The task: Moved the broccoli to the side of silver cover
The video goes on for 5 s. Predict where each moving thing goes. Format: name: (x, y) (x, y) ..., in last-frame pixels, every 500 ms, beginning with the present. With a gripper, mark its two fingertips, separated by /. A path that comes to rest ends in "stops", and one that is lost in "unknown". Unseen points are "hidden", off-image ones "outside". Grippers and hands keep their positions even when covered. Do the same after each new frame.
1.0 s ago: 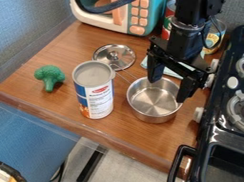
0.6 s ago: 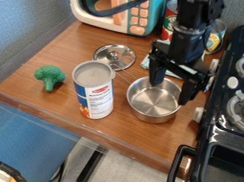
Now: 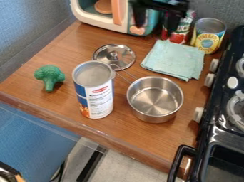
green toy broccoli: (50, 77) (50, 77) (50, 77) (50, 77) (50, 77) (53, 66) (56, 54) (53, 59) (53, 60) stops
black robot gripper: (140, 27)/(170, 32) (77, 24)/(108, 28) (25, 50)/(58, 54) (20, 75)/(50, 77) (32, 91)/(59, 91) (39, 91)/(55, 92) (45, 91)/(50, 92) (36, 67)/(54, 68) (35, 47)/(61, 48) (39, 53)/(62, 55) (43, 58)/(63, 60)

